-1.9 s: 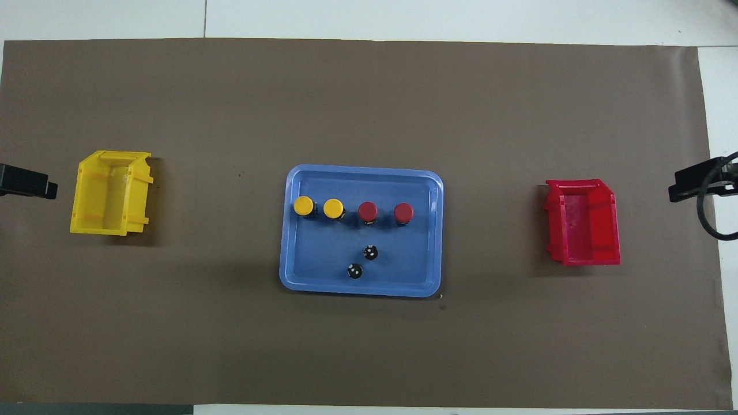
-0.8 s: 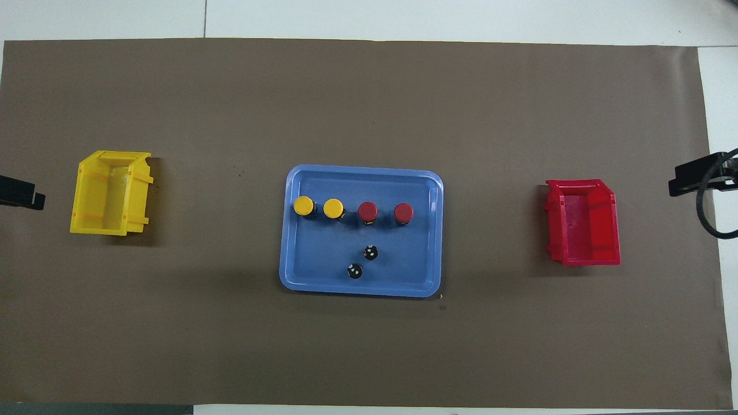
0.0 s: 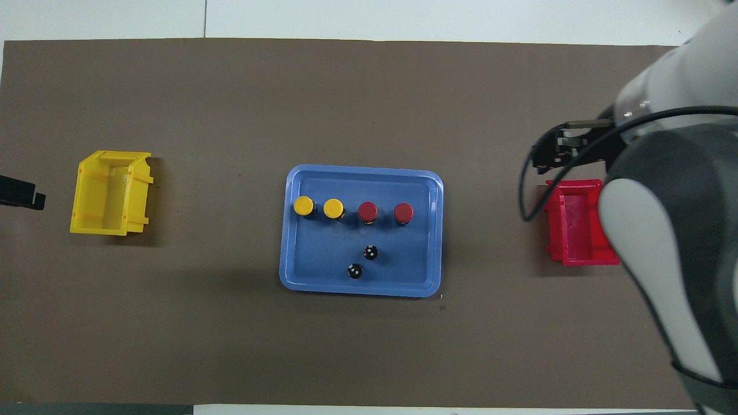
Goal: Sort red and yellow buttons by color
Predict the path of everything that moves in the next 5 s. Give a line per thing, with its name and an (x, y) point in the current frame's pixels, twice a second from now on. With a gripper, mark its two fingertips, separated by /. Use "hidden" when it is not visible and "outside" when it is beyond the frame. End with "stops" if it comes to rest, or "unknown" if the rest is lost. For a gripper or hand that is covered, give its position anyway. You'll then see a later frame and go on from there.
red button: (402, 213) (402, 213) (402, 213) (402, 213) hidden hidden hidden hidden (615, 225) (606, 228) (595, 233)
robot's left gripper: (36, 201)/outside (36, 201)/outside (36, 201)/outside (33, 202)/outside (35, 204)/outside (35, 205)/outside (35, 205)/outside (41, 201)/outside (220, 191)/(168, 196) (293, 196)/(261, 200) (313, 199)/(282, 204)
robot's right gripper: (607, 165)/(544, 166) (463, 174)/(413, 173) (446, 199)/(403, 199) (432, 205)/(394, 206) (428, 206)/(392, 208) (422, 208)/(389, 210) (413, 206)/(395, 207) (480, 181)/(458, 182) (624, 211)/(602, 213) (617, 221)/(597, 223) (604, 223)/(585, 226)

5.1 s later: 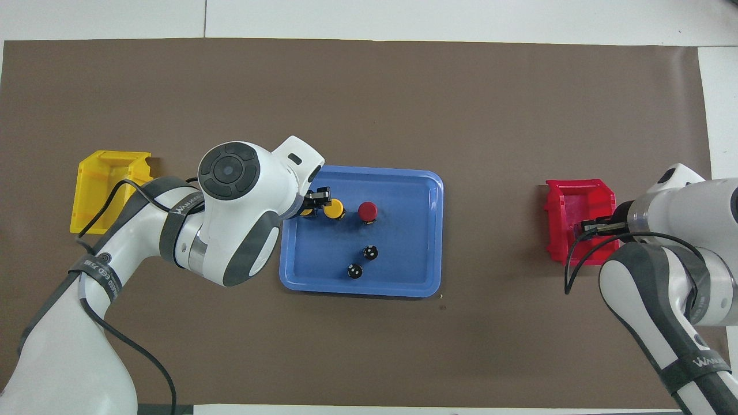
red button: (367, 212) (367, 212) (367, 212) (367, 212) (367, 212) (367, 212) hidden hidden hidden (445, 184) (599, 187)
yellow button: (303, 206) (303, 206) (269, 202) (135, 187) (89, 185) (103, 200) stops
robot's left gripper: (317, 202)/(287, 206) (312, 206)/(294, 208) (289, 199)/(269, 203) (120, 179)/(98, 183) (91, 182)/(71, 185) (105, 200)/(86, 201) (110, 203)/(88, 204) (78, 181)/(29, 183) (57, 177)/outside (63, 179)/(2, 173) (163, 175)/(107, 174)
robot's right gripper: (602, 224)/(583, 226) (594, 231)/(576, 233) (597, 232)/(570, 235) (612, 218)/(581, 222) (550, 180)/(513, 183) (408, 191)/(373, 189) (382, 198)/(350, 197) (385, 205)/(354, 205) (380, 208)/(361, 208) (447, 176)/(427, 176) (616, 175)/(595, 177)

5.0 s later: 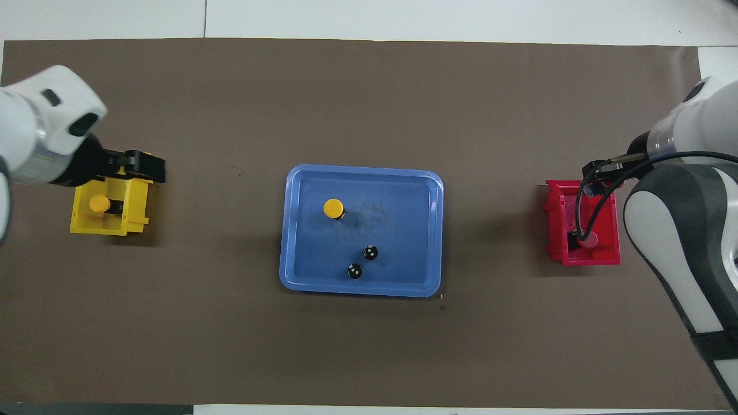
red button: (598, 187) (600, 195) (591, 202) (583, 205) stops
yellow button: (333, 209) (333, 209) hidden hidden hidden (138, 154) (100, 158) (104, 168) (109, 173) stops
robot's left gripper: (159, 175)/(103, 174) (306, 195)/(258, 198) (350, 206)/(307, 210) (343, 209)/(323, 211) (316, 190)/(296, 193) (133, 147)/(111, 149) (102, 154)/(83, 155) (108, 166)/(89, 167) (117, 171)/(99, 172) (116, 171)/(91, 173) (76, 157)/(38, 160)
robot's right gripper: (615, 175)/(594, 177) (613, 189)/(594, 191) (606, 199)/(588, 200) (593, 200)/(576, 201) (591, 201)/(574, 202) (597, 198)/(570, 200) (626, 179)/(592, 182) (710, 173)/(648, 177) outside/(698, 183) outside/(728, 197) outside/(719, 201)

